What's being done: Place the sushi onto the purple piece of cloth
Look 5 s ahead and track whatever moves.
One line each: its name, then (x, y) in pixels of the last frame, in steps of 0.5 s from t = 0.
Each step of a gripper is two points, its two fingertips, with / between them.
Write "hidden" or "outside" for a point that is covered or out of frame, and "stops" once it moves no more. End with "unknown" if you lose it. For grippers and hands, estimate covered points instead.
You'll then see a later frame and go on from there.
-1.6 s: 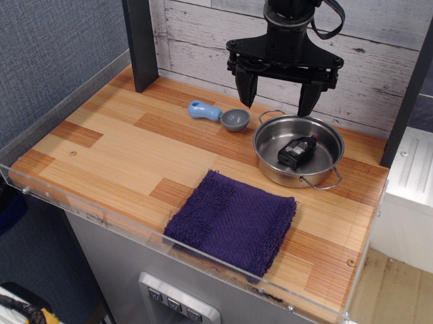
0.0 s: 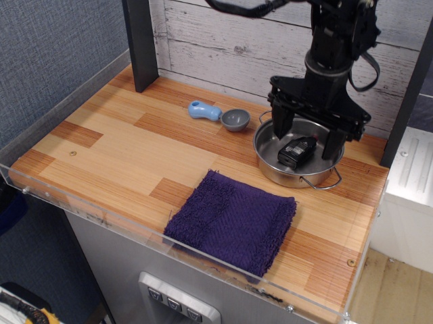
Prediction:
small black bottle with red cap: (298, 152) (301, 153) (304, 154) (307, 151) (304, 136) (301, 120) (268, 121) (241, 162) (232, 200) (231, 215) (232, 217)
black robot gripper: (280, 138)/(327, 159) (284, 145)/(324, 163) (287, 151)/(321, 167) (290, 153)/(318, 166) (286, 139)/(316, 151) (282, 124)/(314, 135) (250, 126)/(283, 138) (223, 167)/(256, 179) (214, 202)/(247, 217) (211, 218)/(246, 234) (202, 221)/(247, 241)

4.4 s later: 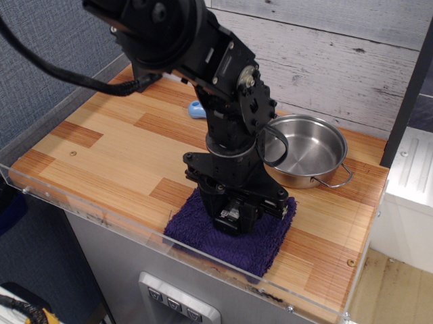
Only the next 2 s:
black robot gripper: (213, 217)/(246, 233) (204, 220)/(246, 240) (201, 215)/(251, 236) (204, 194)/(258, 212) (206, 170)/(263, 186)

